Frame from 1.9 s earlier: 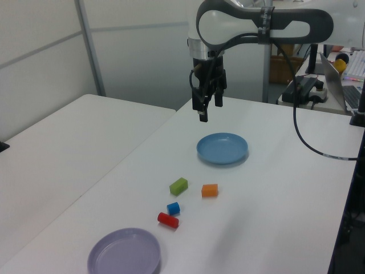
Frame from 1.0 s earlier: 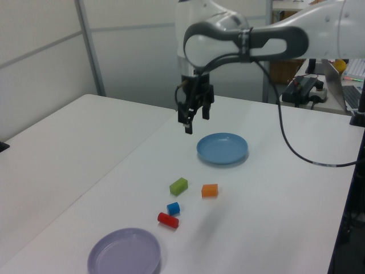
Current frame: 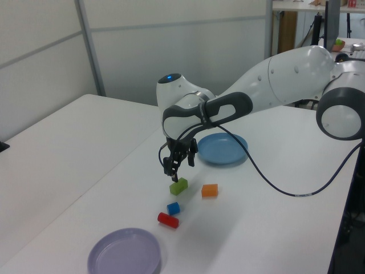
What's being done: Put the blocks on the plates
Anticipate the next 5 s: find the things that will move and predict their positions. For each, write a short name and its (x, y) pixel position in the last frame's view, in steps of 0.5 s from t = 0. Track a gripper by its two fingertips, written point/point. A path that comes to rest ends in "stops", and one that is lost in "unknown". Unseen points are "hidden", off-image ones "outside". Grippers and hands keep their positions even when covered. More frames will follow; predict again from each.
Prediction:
green block: (179, 186) (179, 186) (180, 187) (181, 182) (204, 142) (221, 135) (218, 150) stops
gripper: (192, 166)/(176, 181) (189, 173)/(174, 187) (189, 182)/(173, 196) (187, 181)/(175, 191) (209, 143)/(197, 150) (227, 136)/(217, 143) (226, 136)/(212, 146) (222, 142)/(214, 154) (208, 172)/(206, 186) (211, 182)/(210, 195) (212, 188)/(212, 194)

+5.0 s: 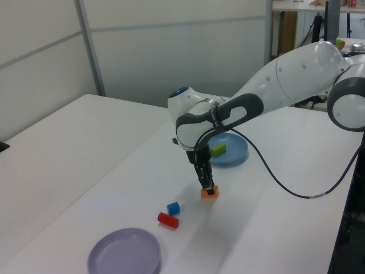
orange block: (210, 192) (209, 162) (218, 152) (222, 152) (221, 156) (221, 156) (221, 156) (221, 156) hidden hidden (221, 156)
red cylinder: (168, 220) (168, 220) (168, 220) (168, 220) (168, 220) (168, 220) (168, 220) (168, 220) (168, 220) (168, 219) (162, 207)
gripper: (212, 188)/(212, 194) (213, 159)/(211, 165) (227, 138)/(224, 143) (227, 144)/(225, 151) (225, 140)/(220, 153) (195, 159)/(186, 174) (186, 179)/(169, 195) (187, 199)/(172, 215) (181, 214)/(168, 230) (176, 221)/(171, 228) (169, 208)/(164, 215)

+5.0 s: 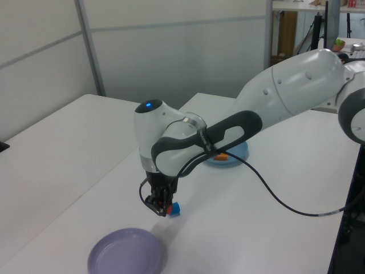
red cylinder: (162, 207) (137, 237) (139, 250) (140, 255) stops
blue cylinder: (173, 208) (173, 208) (173, 208) (173, 208) (173, 208) (173, 208) (173, 209) (171, 207) (161, 208) (136, 246) (133, 261)
gripper: (169, 208)/(164, 215) (145, 238)/(139, 246) (148, 249)/(142, 260) (147, 225)/(135, 248) (169, 183)/(170, 202) (177, 187)/(185, 205) (172, 198)/(179, 215) (172, 209)/(176, 216) (163, 204)/(165, 211) (138, 246)/(133, 257) (134, 261)/(127, 271)

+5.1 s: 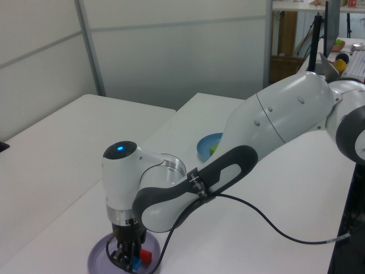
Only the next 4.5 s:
blue cylinder: (133, 262) (128, 270) stops
gripper: (135, 260)/(128, 270) (134, 245)/(120, 265) (168, 177)/(151, 197) (206, 125)/(193, 142) (211, 118)/(198, 135) (212, 118)/(198, 134) (214, 116)/(199, 131) stops

